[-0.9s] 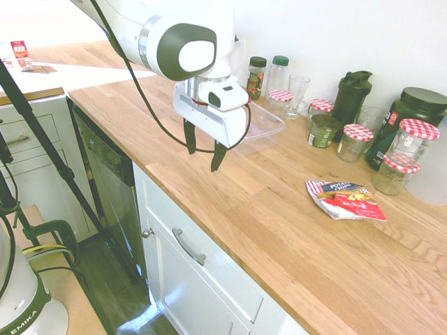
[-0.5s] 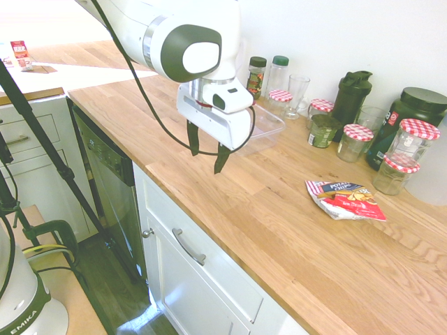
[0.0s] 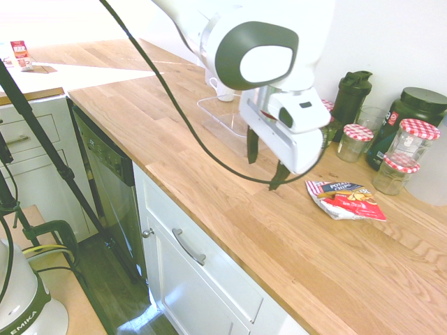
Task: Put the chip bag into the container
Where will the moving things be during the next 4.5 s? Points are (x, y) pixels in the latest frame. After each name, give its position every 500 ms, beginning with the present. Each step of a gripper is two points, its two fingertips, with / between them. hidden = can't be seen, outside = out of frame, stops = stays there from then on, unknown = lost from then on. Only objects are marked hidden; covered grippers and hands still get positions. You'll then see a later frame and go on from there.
red and white chip bag: (345, 200) (345, 200) (345, 200) (345, 196) (344, 186) (343, 177) (309, 127) (255, 79) (236, 110) (233, 114)
robot gripper: (251, 163)/(270, 190) (291, 174)/(309, 206) (320, 185)/(336, 216) (327, 184)/(342, 210) (331, 177)/(340, 195) (334, 171)/(339, 180) (301, 122)/(304, 126) (246, 74)/(248, 77) (228, 106)/(230, 108) (226, 110)/(228, 113)

